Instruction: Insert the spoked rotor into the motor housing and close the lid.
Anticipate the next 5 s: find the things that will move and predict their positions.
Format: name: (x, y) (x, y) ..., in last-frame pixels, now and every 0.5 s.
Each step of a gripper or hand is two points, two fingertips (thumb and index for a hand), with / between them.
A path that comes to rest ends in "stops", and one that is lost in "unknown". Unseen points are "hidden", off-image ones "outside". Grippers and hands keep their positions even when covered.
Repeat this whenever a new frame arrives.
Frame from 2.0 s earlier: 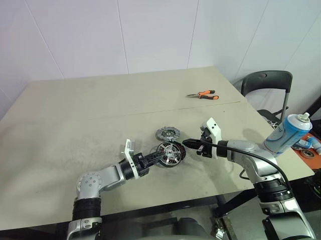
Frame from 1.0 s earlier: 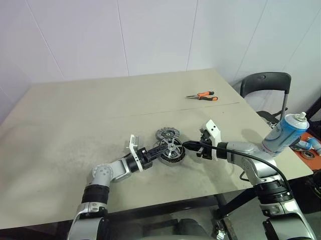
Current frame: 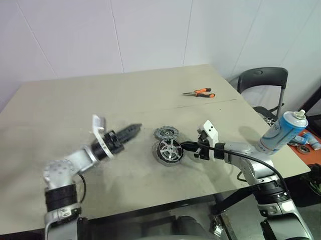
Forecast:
left gripper: (142, 124)/(140, 129) (133, 115)/(132, 117) (134, 113)/(133, 115) (135, 121)/(133, 122) (141, 127)/(140, 128) (140, 130)/(138, 131) (138, 130)/(137, 131) (139, 132)/(137, 134) (140, 131)/(138, 133) (141, 130)/(139, 131) (142, 129)/(141, 131)
right gripper: (180, 143)/(181, 145) (175, 141)/(176, 143) (183, 135)/(183, 137) (195, 131)/(192, 137) (182, 131)/(178, 136) (188, 115)/(181, 128) (178, 140)/(181, 154) (174, 144)/(176, 156) (172, 144)/(174, 154) (172, 142)/(173, 145) (178, 149)/(178, 151)

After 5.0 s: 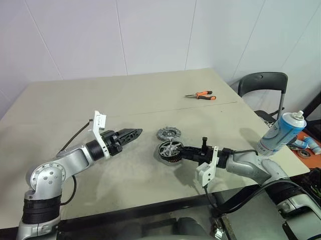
right gripper: (178, 149)/(178, 151) (177, 144)/(177, 146) (175, 146)/(176, 149) (178, 145)/(178, 149) (187, 135)/(186, 144) (184, 135)/(183, 143) (173, 139)/(173, 143) (164, 146)/(164, 148) (166, 148)/(166, 150) (167, 148)/(167, 149) (173, 139)/(175, 142)

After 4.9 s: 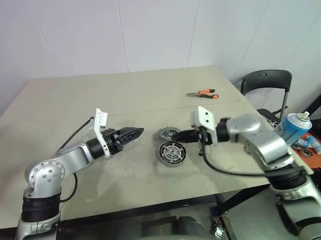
spoked metal rotor: (172, 152) (173, 153) (174, 153) (175, 152) (174, 152) (172, 152) (170, 153) (168, 153) (173, 151) (164, 153) (152, 152)
round motor housing: (171, 154) (172, 154) (173, 154) (174, 154) (172, 154) (171, 154) (169, 154) (167, 154) (172, 154) (164, 156) (152, 154)
round gray lid: (169, 134) (170, 134) (171, 134) (171, 134) (173, 134) (173, 134) (171, 135) (169, 135) (178, 136) (180, 142) (174, 145)
blue spray can: (286, 134) (286, 134) (286, 134) (286, 134) (286, 134) (284, 134) (281, 132) (278, 131) (282, 133) (284, 134) (273, 129)
left gripper: (144, 128)/(142, 130) (144, 131)/(142, 133) (143, 134)/(142, 135) (143, 134)/(142, 136) (143, 135)/(142, 136) (144, 136)/(143, 137) (145, 136)/(144, 138) (147, 137)/(145, 139) (148, 136)/(146, 138) (151, 136)/(150, 138) (153, 141)/(151, 142)
right gripper: (171, 137)/(172, 139) (182, 149)/(188, 155) (187, 154)/(194, 162) (181, 152)/(190, 159) (176, 150)/(187, 157) (174, 150)/(184, 155) (175, 154)/(183, 157) (176, 158)/(181, 160) (180, 158)/(185, 161) (169, 160)/(172, 165) (155, 157)/(157, 163)

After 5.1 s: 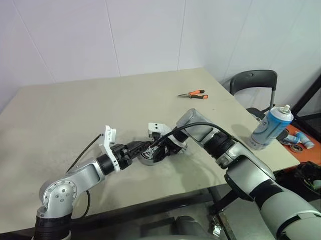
spoked metal rotor: (150, 151) (151, 151) (156, 151) (160, 151) (162, 155) (162, 155) (162, 155) (162, 155) (162, 155) (164, 150) (166, 148)
round motor housing: (150, 154) (151, 153) (155, 153) (160, 155) (161, 157) (161, 157) (161, 157) (161, 157) (161, 157) (163, 152) (165, 151)
round gray lid: (173, 145) (174, 142) (179, 143) (161, 136) (156, 136) (156, 136) (156, 136) (156, 136) (156, 136) (161, 133) (170, 133)
blue spray can: (270, 127) (274, 127) (282, 130) (279, 128) (279, 128) (295, 127) hidden hidden hidden hidden hidden
left gripper: (153, 142)/(151, 143) (132, 124)/(131, 125) (112, 119)/(110, 120) (112, 122)/(110, 124) (113, 121)/(111, 122) (119, 119)/(118, 121) (125, 128)/(123, 130) (124, 134)/(122, 135) (125, 137)/(124, 138) (127, 137)/(125, 139) (129, 138)/(128, 140)
right gripper: (153, 157)/(154, 162) (157, 152)/(160, 160) (175, 119)/(172, 125) (186, 122)/(182, 127) (181, 127)/(178, 131) (181, 146)/(184, 154) (179, 153)/(184, 159) (175, 156)/(181, 162) (171, 153)/(178, 159) (171, 153)/(177, 158) (171, 150)/(177, 155)
human hand: outside outside (241, 92)/(234, 94) (175, 151)/(144, 154) (177, 127)/(155, 128) (286, 129)/(269, 133) outside outside outside outside outside

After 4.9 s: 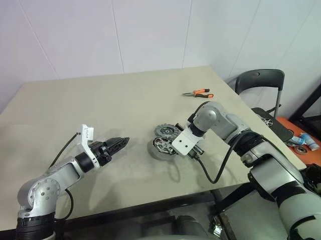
spoked metal rotor: (165, 146) (171, 157) (158, 146) (156, 144) (159, 143) (162, 143) (161, 143) (159, 143) (158, 143) (157, 143) (155, 143)
round motor housing: (164, 149) (170, 158) (158, 148) (156, 145) (158, 145) (161, 145) (160, 145) (159, 145) (157, 145) (156, 145) (155, 145)
round gray lid: (168, 131) (181, 139) (179, 141) (178, 140) (181, 139) (184, 138) (183, 138) (182, 137) (181, 136) (179, 136) (177, 137)
blue spray can: hidden hidden hidden (305, 170) (306, 172) (310, 175) (309, 175) (305, 173) (303, 171) (300, 169) (298, 167)
left gripper: (129, 137)/(128, 139) (128, 141)/(127, 143) (129, 148)/(127, 149) (129, 148)/(128, 150) (133, 144)/(132, 146) (143, 132)/(142, 134) (145, 130)/(143, 132) (143, 133)/(142, 134) (142, 135)/(141, 136) (140, 138)/(139, 139) (139, 141)/(137, 142)
right gripper: (170, 147)/(177, 152) (177, 161)/(181, 167) (159, 152)/(164, 157) (155, 150)/(159, 155) (163, 147)/(165, 151) (185, 120)/(186, 122) (189, 128)/(189, 130) (183, 135)/(183, 138) (179, 142)/(179, 144) stops

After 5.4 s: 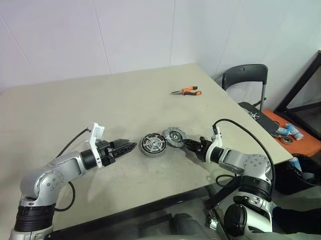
round gray lid: (175, 137) (179, 137) (180, 137) (179, 137) (178, 135) (173, 131) (166, 129) (159, 130) (159, 135) (161, 141) (162, 145)
blue spray can: (295, 166) (301, 169) (302, 170) (301, 170) (300, 169) (300, 169) (301, 169) (302, 170) (304, 172) (306, 174) (308, 175)
left gripper: (137, 143)/(135, 145) (139, 143)/(138, 144) (141, 142)/(139, 144) (142, 141)/(140, 142) (143, 140)/(141, 141) (143, 140)/(142, 142) (143, 142)/(141, 143) (141, 143)/(140, 145) (142, 142)/(140, 144) stops
right gripper: (182, 140)/(183, 143) (186, 141)/(186, 144) (189, 138)/(190, 140) (189, 140)/(189, 144) (185, 140)/(185, 143) (178, 139)/(179, 140) (171, 137)/(172, 138) (165, 133)/(165, 135) (173, 137)/(172, 142) (183, 143)/(182, 152) (190, 147)/(188, 158)

